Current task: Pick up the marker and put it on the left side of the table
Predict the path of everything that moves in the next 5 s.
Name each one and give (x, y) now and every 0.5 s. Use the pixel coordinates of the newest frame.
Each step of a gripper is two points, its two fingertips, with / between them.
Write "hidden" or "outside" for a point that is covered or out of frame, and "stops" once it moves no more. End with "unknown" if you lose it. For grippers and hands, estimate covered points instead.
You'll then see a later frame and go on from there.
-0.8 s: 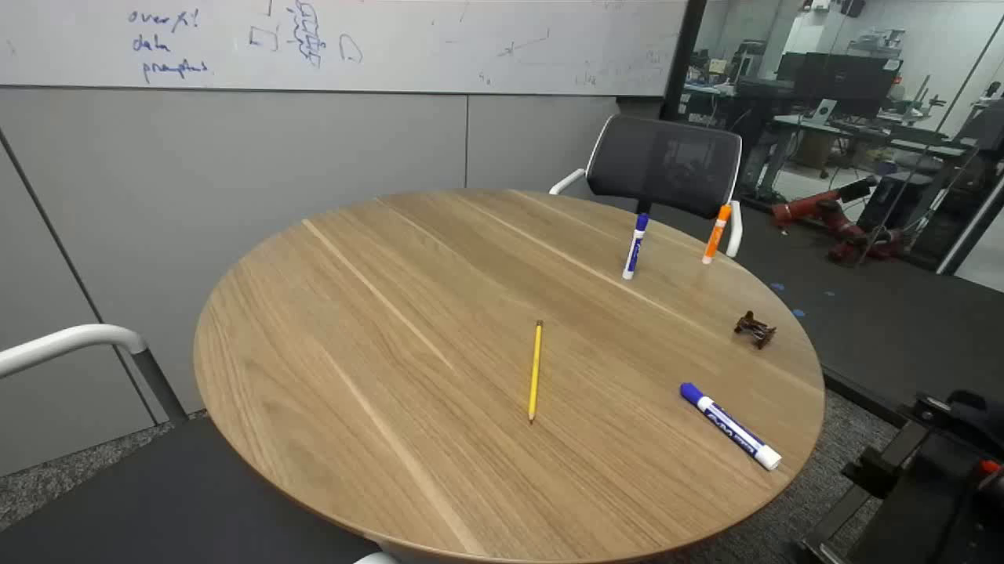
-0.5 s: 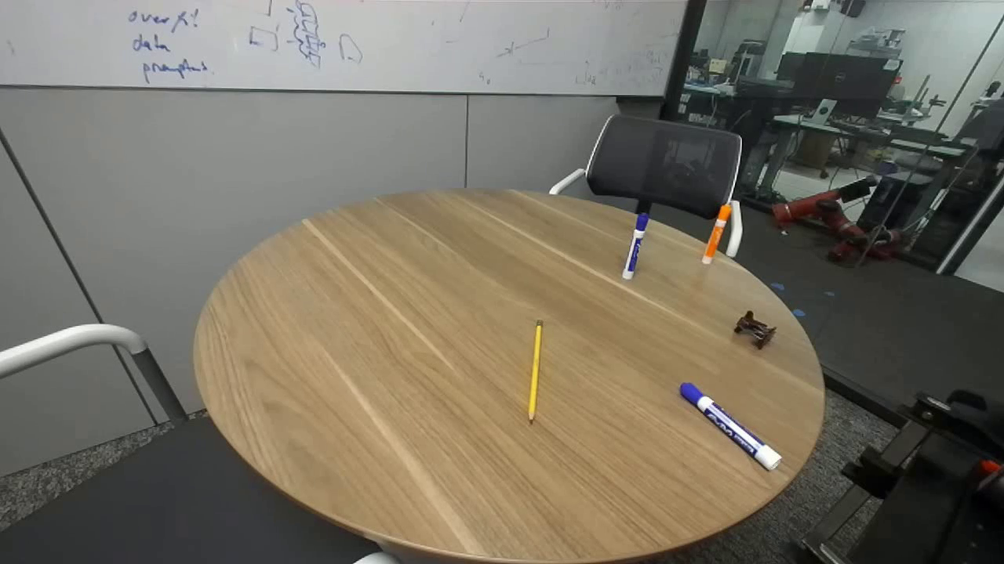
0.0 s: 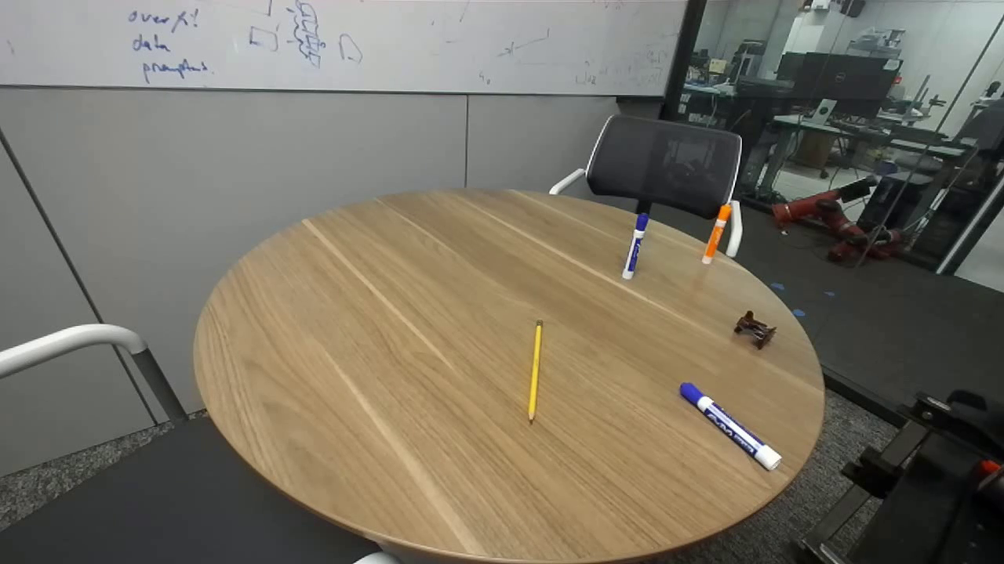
blue Expo marker: (730, 426) (730, 426) (730, 426) (730, 426) (730, 426) (730, 426) (729, 427) (725, 428) (711, 404) (587, 359) (464, 313)
gripper: outside outside outside (916, 301)/(857, 318) (818, 369)/(758, 384) (771, 401)/(710, 415) (742, 422)/(695, 433) (711, 421)/(698, 423) (686, 404)/(680, 405) (624, 347)/(618, 347) (460, 293)/(452, 291)

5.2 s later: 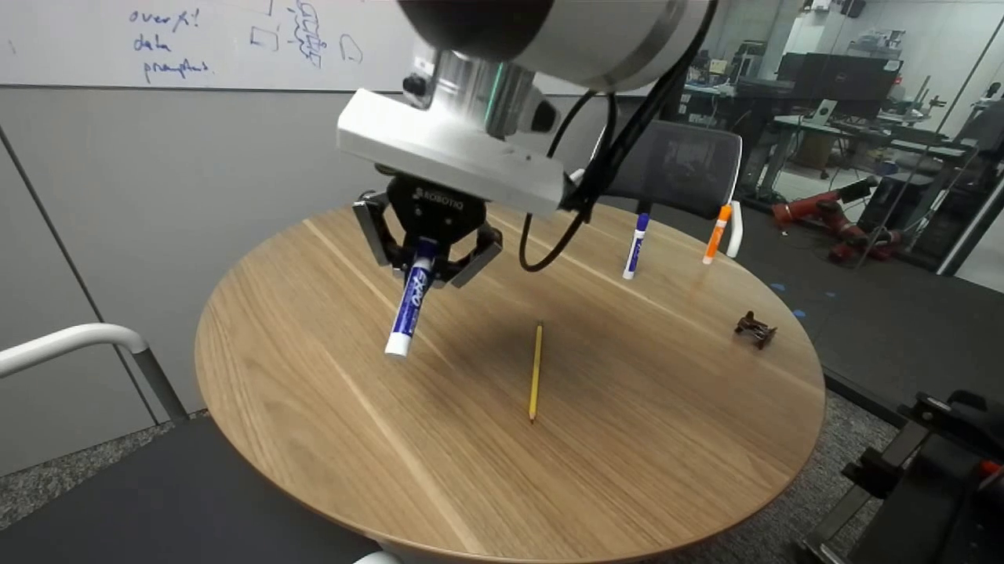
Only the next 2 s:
blue Expo marker: (414, 295) (406, 343) (397, 352) (387, 351) (378, 349)
gripper: (417, 301)/(410, 299) (416, 345)/(410, 344) (407, 335)/(391, 332) (428, 314)/(374, 303) (443, 295)/(367, 285)

